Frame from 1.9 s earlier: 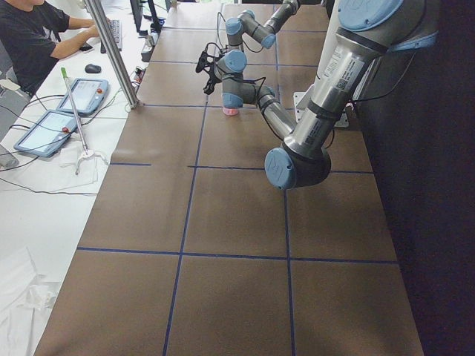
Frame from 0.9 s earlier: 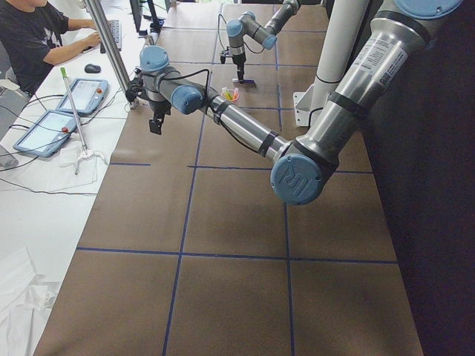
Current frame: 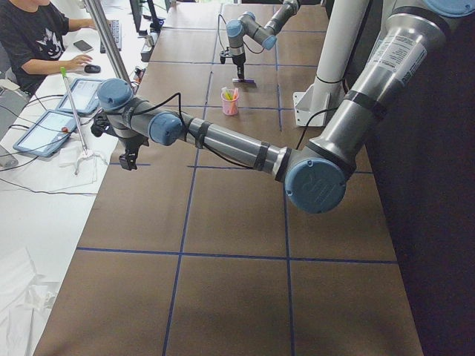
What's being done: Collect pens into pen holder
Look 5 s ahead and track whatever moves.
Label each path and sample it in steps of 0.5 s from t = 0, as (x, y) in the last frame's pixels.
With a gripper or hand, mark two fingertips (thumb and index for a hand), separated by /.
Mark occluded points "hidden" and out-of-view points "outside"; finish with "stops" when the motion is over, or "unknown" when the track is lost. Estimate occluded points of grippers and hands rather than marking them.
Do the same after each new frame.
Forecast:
purple pen: (243, 81) (243, 81) (243, 81) (239, 75) (233, 69) (228, 68) (224, 73) (222, 77) (219, 82) (221, 87) (224, 93)
black smartphone: (83, 46) (83, 46) (83, 46) (83, 46) (83, 45) (84, 43) (85, 39) (87, 38) stops
hand on the left: (87, 58)/(93, 59) (90, 61)/(97, 63) (93, 65)/(101, 67) (91, 63)/(98, 65) (88, 60)/(95, 62) (85, 58)/(91, 59) (86, 54)/(92, 57) (91, 50)/(98, 53) (96, 46)/(103, 49) (87, 36)/(94, 39) (74, 24)/(79, 27)
hand on the right: (96, 27)/(103, 26) (96, 27)/(103, 26) (96, 27)/(103, 26) (89, 36)/(98, 33) (81, 45)/(92, 41) (78, 46)/(91, 43) (84, 39)/(97, 36) (96, 30)/(107, 29) (108, 22)/(118, 21) (111, 20)/(121, 20) (112, 21)/(122, 20)
robot's left gripper: (135, 168)/(146, 147) (132, 172)/(143, 151) (132, 174)/(144, 152) (133, 193)/(146, 170) (154, 248)/(165, 224) (177, 275)/(187, 249) (194, 280)/(202, 254) stops
robot's right gripper: (244, 85)/(244, 81) (244, 85)/(244, 82) (244, 85)/(244, 83) (240, 81)/(240, 80) (233, 71)/(233, 70) (229, 71)/(229, 69) (220, 76)/(220, 74) (211, 76)/(211, 75) (216, 85)/(216, 84) (223, 90)/(222, 89) (224, 91)/(223, 89)

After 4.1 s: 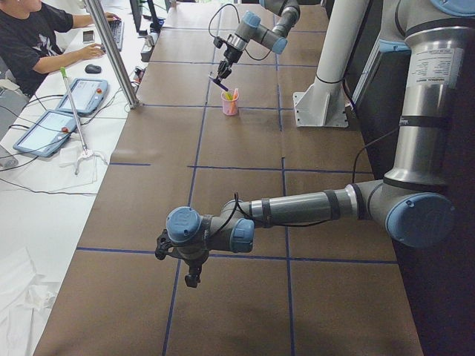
purple pen: (219, 83) (222, 89) (225, 94) stops
hand on the left: (97, 45)/(105, 48) (84, 33)/(90, 36) (71, 21)/(76, 24) (57, 14)/(61, 14) (43, 9)/(46, 7) (36, 7)/(37, 3) (34, 8)/(33, 3) (29, 10)/(24, 6) (24, 11)/(16, 9) (21, 13)/(10, 11) (19, 13)/(9, 12)
robot's right gripper: (218, 86)/(217, 85) (224, 90)/(223, 89) (223, 91)/(222, 89) (224, 90)/(220, 84) (216, 73)/(212, 67) (219, 47)/(215, 40) (225, 24)/(221, 17) (228, 8)/(223, 2) (236, 4)/outside stops

